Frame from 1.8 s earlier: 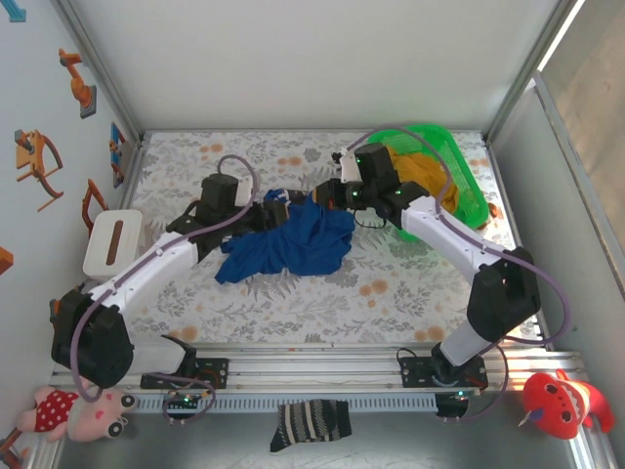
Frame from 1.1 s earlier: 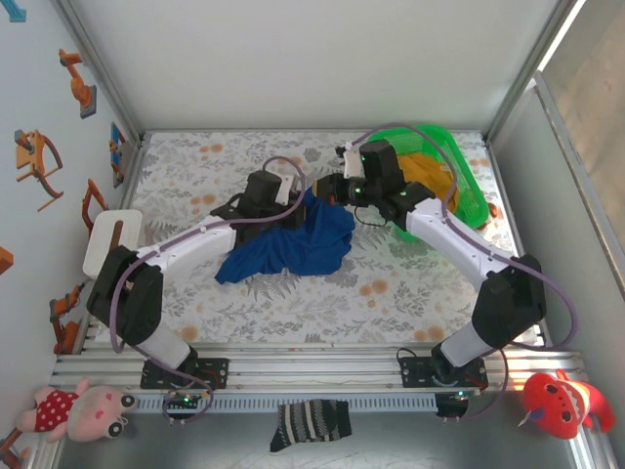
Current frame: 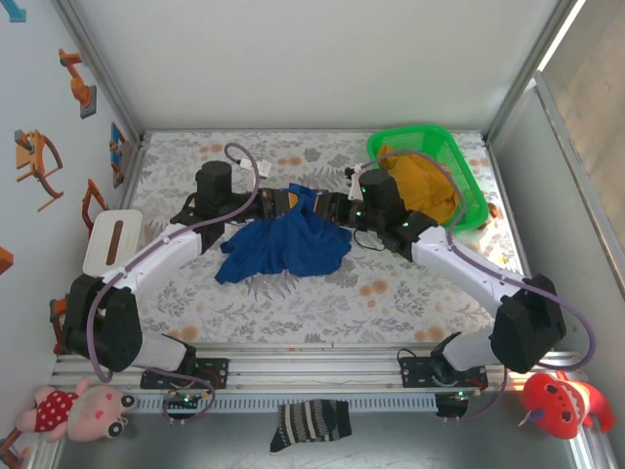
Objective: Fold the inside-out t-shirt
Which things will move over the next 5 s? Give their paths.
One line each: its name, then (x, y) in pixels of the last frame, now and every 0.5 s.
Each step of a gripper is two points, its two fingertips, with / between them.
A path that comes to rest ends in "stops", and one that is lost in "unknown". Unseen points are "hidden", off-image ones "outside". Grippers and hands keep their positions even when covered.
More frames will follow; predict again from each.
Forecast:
robot's left gripper: (296, 200)/(296, 200) (295, 200)/(295, 200) (282, 200)/(286, 200) (271, 197)/(286, 198) (283, 219)/(302, 220) (257, 217)/(279, 216) (231, 211)/(254, 207) (223, 217)/(247, 211) (214, 232)/(238, 222) (218, 257)/(241, 249) (240, 236)/(262, 239)
robot's right gripper: (316, 204)/(324, 206) (304, 212)/(312, 214) (321, 172)/(321, 172) (326, 192)/(326, 192) (356, 267)/(356, 267) (345, 245)/(358, 248) (322, 247)/(335, 251) (321, 221)/(321, 221) (333, 202)/(333, 202) (360, 194)/(361, 194) (364, 206)/(364, 206)

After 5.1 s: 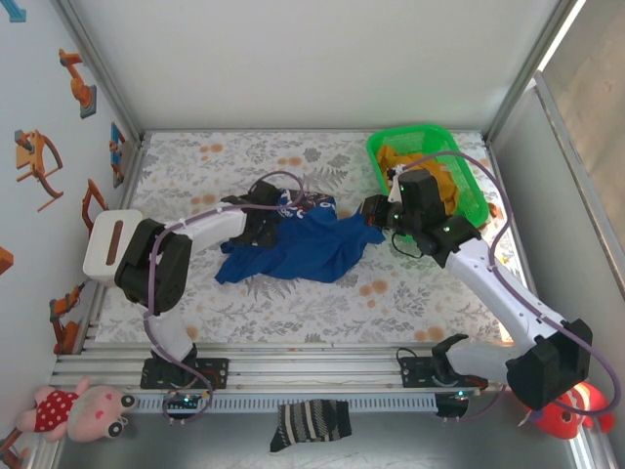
blue t-shirt: (296, 241) (296, 241) (296, 241) (296, 241) (295, 241) (296, 238) (300, 183) (293, 203) (300, 235) (302, 241) (302, 241)
robot's left gripper: (244, 235)/(265, 240) (248, 234)/(257, 236) (242, 226)/(256, 231) (254, 223)/(268, 229) (251, 226)/(257, 229) (247, 217)/(248, 217) (181, 137)/(181, 137) (187, 138)/(192, 134) (208, 207)/(224, 199) (232, 241)/(251, 241) (226, 236)/(240, 237)
robot's right gripper: (364, 206)/(364, 206) (364, 207)/(364, 207) (364, 207)/(364, 207) (364, 207)/(364, 207) (365, 209)/(366, 209) (368, 207)/(368, 207) (418, 134)/(418, 134) (401, 152)/(401, 152) (381, 191)/(381, 191) stops

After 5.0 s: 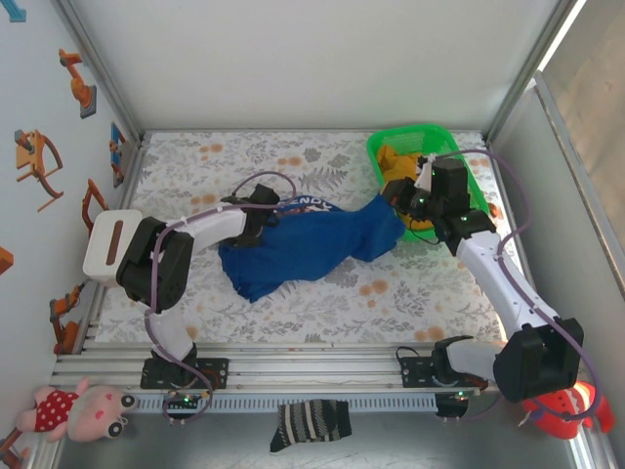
blue t-shirt: (302, 241) (300, 239) (298, 237) (300, 233) (302, 228) (296, 192) (290, 159) (286, 199) (282, 228) stops
robot's left gripper: (226, 236)/(241, 237) (208, 234)/(218, 233) (208, 233)/(211, 233) (211, 239)/(217, 239) (216, 245)/(216, 245) (158, 139)/(158, 139) (133, 99)/(133, 99) (151, 104)/(151, 104) (185, 168)/(192, 157) (201, 228)/(215, 217) (202, 257)/(213, 249)
robot's right gripper: (383, 190)/(383, 190) (386, 189)/(386, 189) (389, 186)/(389, 186) (389, 186)/(389, 186) (391, 183)/(391, 183) (435, 112)/(435, 112) (448, 81)/(448, 81) (423, 90)/(423, 90) (361, 145)/(361, 145) stops

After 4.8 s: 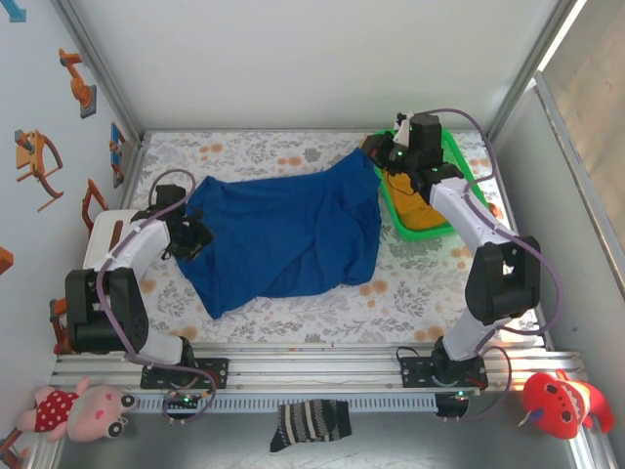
blue t-shirt: (281, 233) (291, 222) (301, 211) (281, 174) (290, 221) (291, 237) stops
green plastic basket: (428, 182) (428, 182) (428, 182) (428, 182) (428, 182) (428, 182) (428, 182) (432, 178) (437, 174) stops
mustard yellow garment: (419, 188) (419, 188) (419, 188) (419, 188) (419, 188) (419, 188) (419, 188) (423, 184) (428, 180) stops
robot's left gripper: (198, 250)/(209, 242) (206, 256)/(210, 254) (179, 177)/(179, 177) (142, 137)/(143, 136) (175, 185)/(176, 184) (183, 212)/(196, 199) (189, 221)/(206, 208) (196, 221)/(214, 208) (195, 225)/(213, 212) (186, 253)/(207, 237) (187, 288)/(207, 268)
robot's right gripper: (361, 145)/(361, 145) (361, 146)/(361, 146) (377, 124)/(377, 124) (421, 81)/(422, 81) (366, 123)/(366, 123) (361, 170)/(370, 177) (346, 206)/(358, 209) (372, 195)/(384, 199) (371, 186)/(381, 189) (353, 222)/(368, 225) (353, 254)/(369, 259)

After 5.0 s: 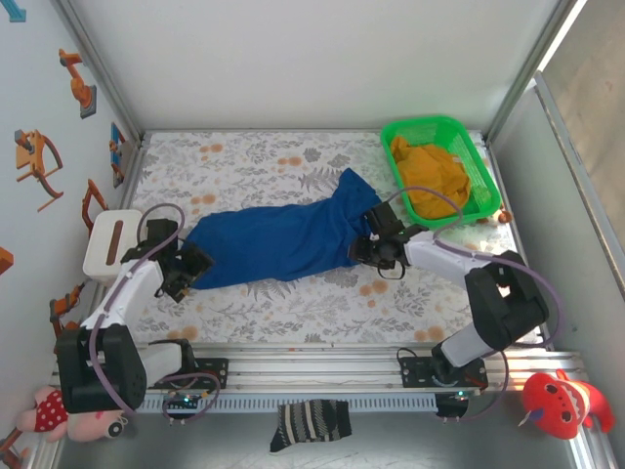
blue t-shirt: (291, 237) (284, 213) (276, 189) (280, 203) (280, 212) (278, 220) (276, 228) (276, 228) (281, 226) (297, 231) (308, 240)
robot's left gripper: (187, 288)/(207, 268) (200, 274)/(200, 274) (163, 159)/(163, 159) (154, 144)/(154, 144) (182, 160)/(182, 160) (195, 172)/(195, 171) (188, 172)/(188, 172) (185, 173)/(186, 172) (185, 174)/(186, 173) (183, 162)/(184, 159) (227, 224)/(237, 214)
robot's right gripper: (354, 254)/(369, 259) (351, 248)/(352, 248) (379, 150)/(379, 150) (390, 159)/(390, 159) (367, 176)/(377, 180) (280, 253)/(301, 248) (244, 301)/(263, 288) (255, 295)/(260, 292) (309, 226)/(309, 226) (383, 199)/(383, 199) (383, 214)/(383, 214)

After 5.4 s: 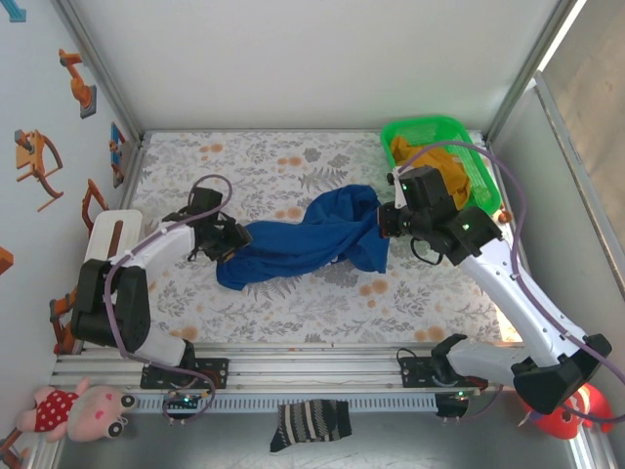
blue t-shirt: (308, 240) (308, 240) (304, 205) (301, 169) (279, 183) (299, 241) stops
robot's left gripper: (234, 252)/(247, 243) (242, 246)/(242, 246) (194, 143)/(194, 143) (169, 99)/(169, 99) (157, 95)/(157, 95) (218, 195)/(218, 195) (214, 185)/(222, 176) (215, 207)/(227, 202) (220, 212)/(231, 209) (222, 215)/(230, 213) (226, 215)/(228, 214)
robot's right gripper: (383, 214)/(383, 214) (383, 213)/(384, 213) (412, 148)/(412, 148) (414, 132)/(414, 132) (411, 139)/(412, 139) (390, 206)/(390, 206) (383, 203)/(383, 203) stops

